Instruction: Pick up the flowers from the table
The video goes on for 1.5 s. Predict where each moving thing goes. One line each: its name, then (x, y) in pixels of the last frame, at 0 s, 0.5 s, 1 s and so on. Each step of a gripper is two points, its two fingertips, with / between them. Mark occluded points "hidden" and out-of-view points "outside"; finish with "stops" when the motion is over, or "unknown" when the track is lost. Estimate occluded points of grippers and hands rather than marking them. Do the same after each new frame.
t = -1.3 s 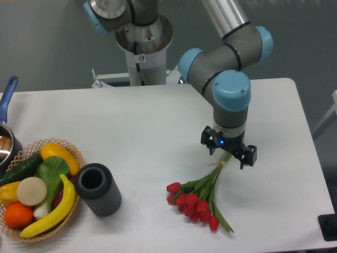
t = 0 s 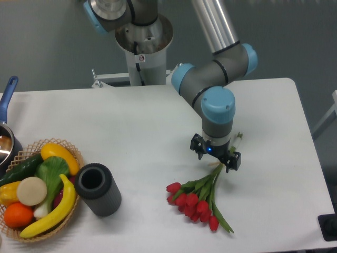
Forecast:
robot gripper: (200, 159)/(227, 172) (199, 167)/(226, 181) (203, 174)/(216, 181) (210, 176)/(215, 178)

